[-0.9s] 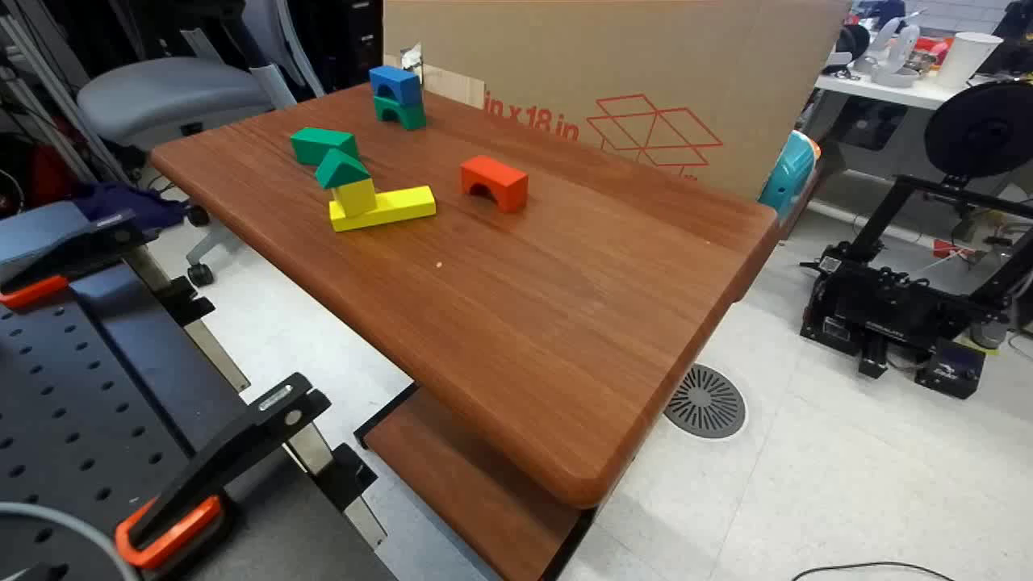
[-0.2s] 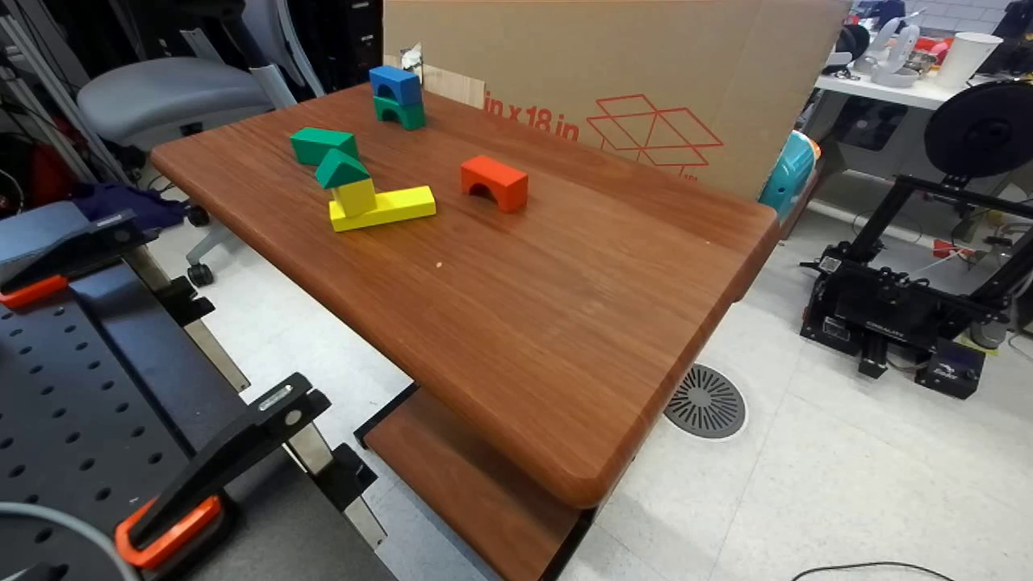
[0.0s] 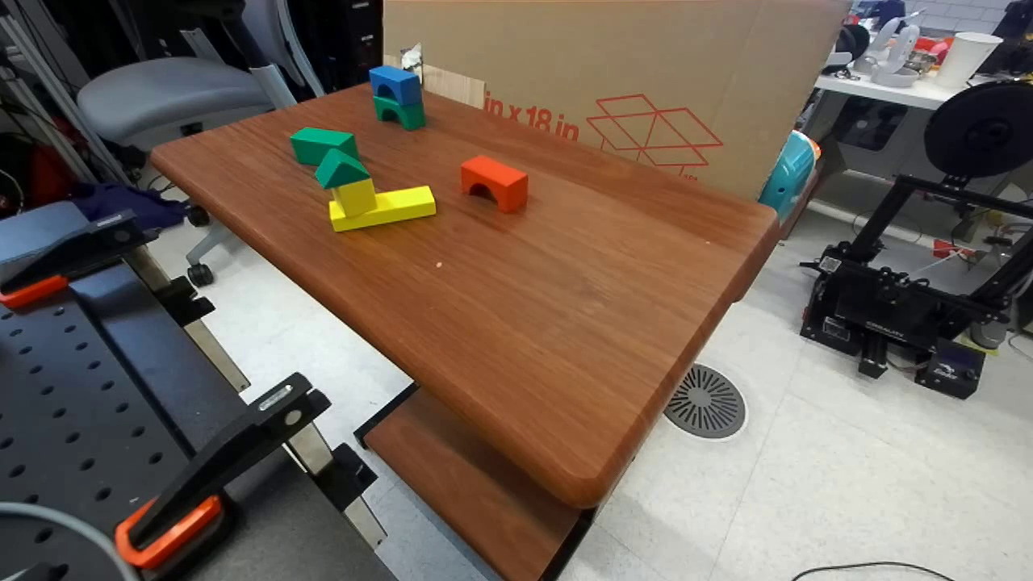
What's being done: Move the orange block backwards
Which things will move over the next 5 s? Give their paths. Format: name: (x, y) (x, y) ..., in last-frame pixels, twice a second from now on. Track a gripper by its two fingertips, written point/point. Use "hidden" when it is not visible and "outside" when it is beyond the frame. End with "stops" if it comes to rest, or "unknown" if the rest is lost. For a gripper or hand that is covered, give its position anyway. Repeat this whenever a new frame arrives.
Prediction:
orange arch block: (494, 182) (494, 182) (494, 182) (494, 182) (494, 182) (494, 182) (494, 182) (494, 182) (493, 182) (491, 179) (521, 171)
gripper: outside outside outside outside outside (498, 80)/(420, 62) (517, 131)/(442, 112) (531, 164)/(460, 143) (525, 183)/(460, 163) (519, 197)/(472, 185) (537, 188)/(490, 177)

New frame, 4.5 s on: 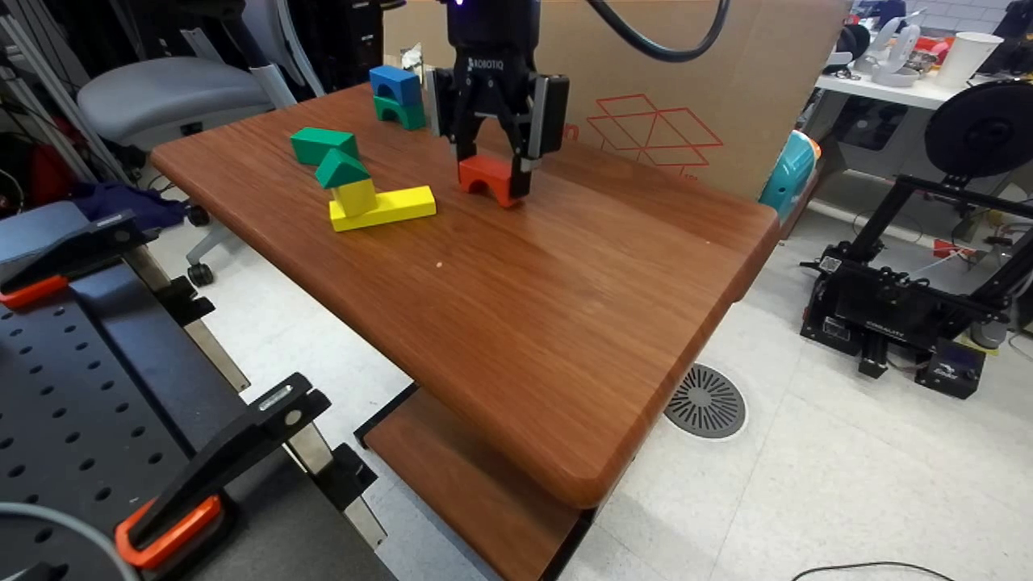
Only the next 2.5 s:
orange arch block: (489, 179) (519, 171) (549, 163) (575, 162) (583, 178) (584, 179)
gripper: (519, 198)/(471, 186) (535, 190)/(488, 178) (582, 168)/(530, 157) (608, 182)/(554, 170) (613, 195)/(555, 183) (629, 175)/(552, 162)

